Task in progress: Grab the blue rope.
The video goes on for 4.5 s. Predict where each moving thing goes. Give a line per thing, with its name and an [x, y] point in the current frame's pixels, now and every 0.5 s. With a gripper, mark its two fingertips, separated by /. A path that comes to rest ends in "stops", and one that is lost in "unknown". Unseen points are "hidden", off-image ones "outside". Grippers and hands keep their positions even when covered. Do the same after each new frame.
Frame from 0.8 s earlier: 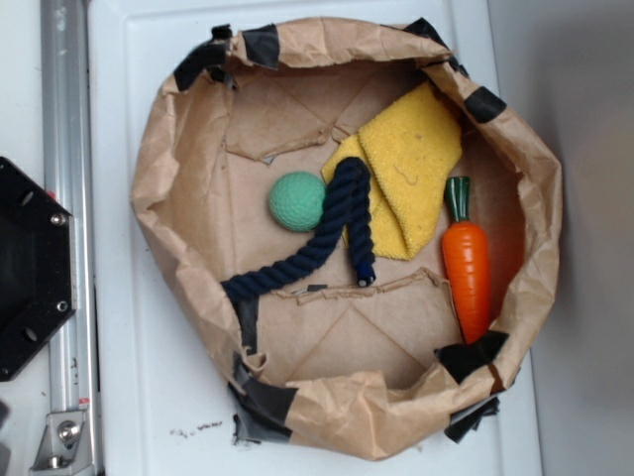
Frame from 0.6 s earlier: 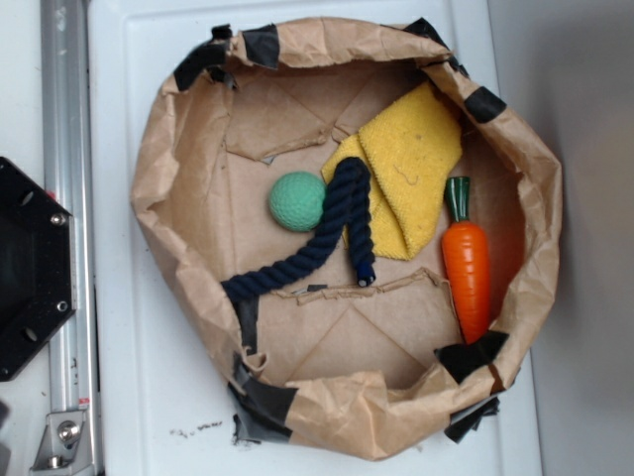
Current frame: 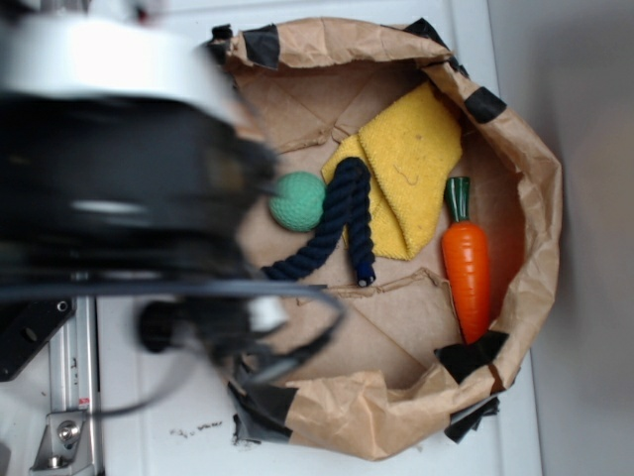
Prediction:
dark blue rope: [323, 236] [323, 236] [327, 238] [337, 241] [336, 241] [336, 241] [338, 241] [354, 237] [378, 230] [398, 238]
yellow cloth: [400, 170] [400, 170] [400, 170] [400, 170] [400, 170] [400, 170] [400, 170] [404, 168] [411, 166] [422, 177]
black robot gripper: [203, 174]/[193, 263] [284, 189]/[272, 269] [342, 205]/[331, 267] [362, 223]/[356, 254] [335, 182]/[332, 213] [332, 140]/[325, 206] [377, 152]/[365, 217] [409, 169]/[398, 218] [427, 183]/[421, 214] [442, 208]/[437, 232]

